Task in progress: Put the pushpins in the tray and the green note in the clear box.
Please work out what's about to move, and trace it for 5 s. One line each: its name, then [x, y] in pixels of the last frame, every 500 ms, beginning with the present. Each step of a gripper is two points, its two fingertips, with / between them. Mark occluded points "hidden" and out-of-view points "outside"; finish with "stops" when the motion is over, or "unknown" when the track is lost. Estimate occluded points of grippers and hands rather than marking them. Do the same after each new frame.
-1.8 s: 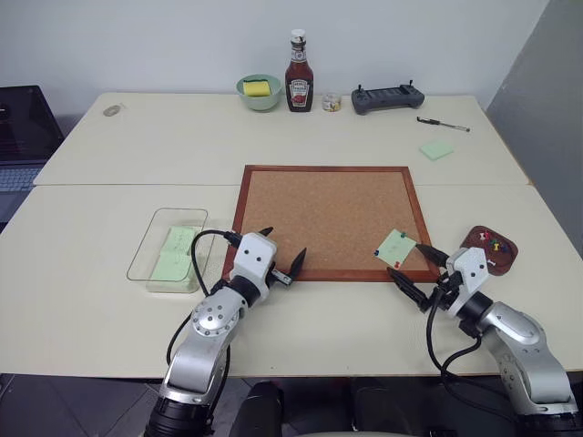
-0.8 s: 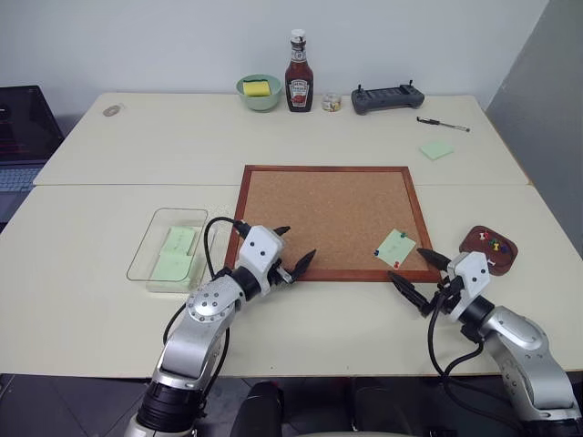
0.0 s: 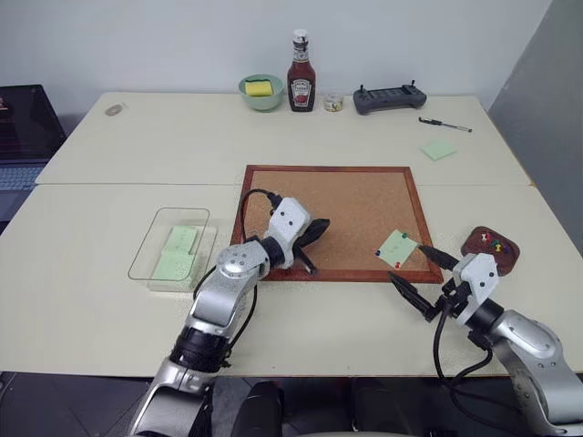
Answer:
green pushpin: [404, 235] [404, 235] [406, 236] [407, 236] [408, 237] [408, 227] [415, 217] hidden hidden hidden hidden
left gripper: [329, 219]/[330, 222] [337, 227]/[338, 229] [340, 227]/[341, 229] [341, 227]/[342, 229] stops
right gripper: [387, 270]/[418, 246] [396, 260]/[430, 237] [395, 247]/[423, 228] [398, 239]/[412, 229] [402, 237]/[407, 234] [405, 227]/[407, 225] [430, 222]/[433, 220] [471, 236]/[474, 234] [492, 248]/[502, 241] [462, 260]/[486, 243] [403, 277]/[429, 254]

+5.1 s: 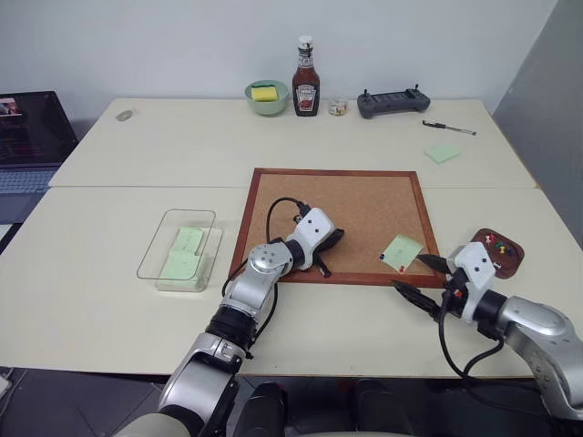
red pushpin: [402, 269] [403, 269] [403, 269] [419, 258] [456, 249] hidden hidden hidden [491, 248] stops
right gripper: [392, 280]/[415, 256] [394, 270]/[407, 259] [399, 269]/[402, 265] [419, 258]/[421, 255] [455, 249]/[457, 246] [483, 247]/[486, 244] [486, 250]/[498, 241] [449, 242]/[461, 235] [399, 257]/[412, 245] [376, 262]/[389, 250] [377, 254]/[380, 251]

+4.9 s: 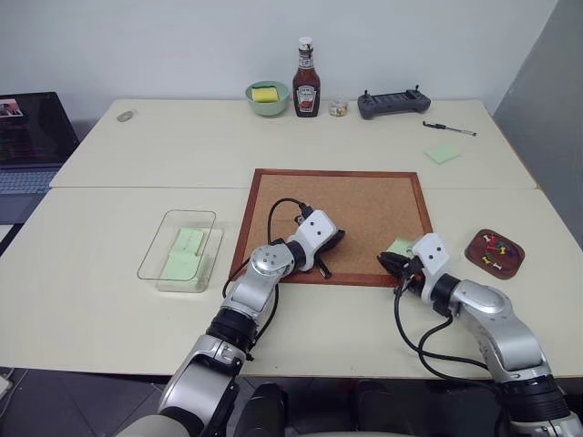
blue pushpin: [381, 258] [379, 240] [378, 234] [405, 227] hidden hidden hidden hidden hidden hidden [494, 245]
left gripper: [344, 230]/[344, 233] [344, 230]/[344, 233] [344, 230]/[344, 233] [344, 230]/[344, 233] [345, 231]/[345, 233] [345, 231]/[346, 234] [345, 231]/[346, 234] [345, 230]/[346, 234] [340, 223]/[348, 236] [328, 219]/[343, 244] [317, 225]/[331, 253]
right gripper: [377, 258]/[381, 254] [376, 240]/[379, 236] [375, 234]/[378, 230] [402, 227]/[405, 224] [443, 230]/[445, 227] [480, 242]/[483, 239] [494, 248]/[502, 242] [486, 250]/[506, 235] [457, 252]/[484, 229] [417, 253]/[442, 235] [402, 251]/[418, 239]

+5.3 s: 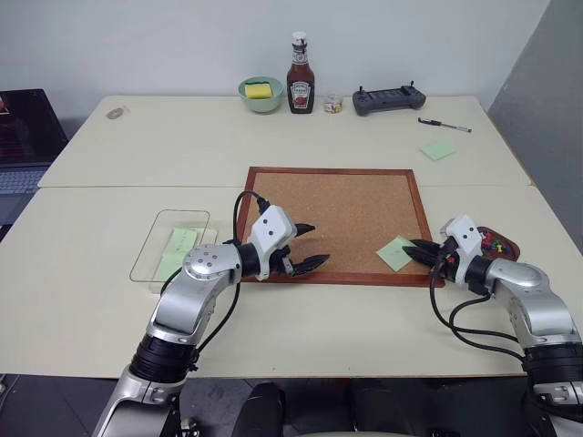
green note: [398, 253] [386, 249] [371, 245] [359, 242] [355, 240] [355, 239] [327, 238] [261, 231] [194, 224] [164, 233] [169, 243]
left gripper: [316, 228]/[330, 256] [325, 225]/[340, 253] [338, 221]/[353, 250] [350, 227]/[363, 253] [357, 238]/[364, 251] [359, 245]/[360, 247] [330, 243]/[331, 245] [261, 236]/[263, 238] [192, 229]/[195, 231] [154, 228]/[165, 233] [143, 212]/[175, 224]
right gripper: [402, 247]/[410, 240] [391, 240]/[395, 236] [377, 232]/[379, 229] [366, 228]/[368, 225] [361, 228]/[363, 224] [358, 230]/[361, 224] [347, 239]/[349, 222] [325, 251]/[324, 221] [302, 263]/[300, 219] [291, 270]/[285, 221] [287, 265]/[283, 216]

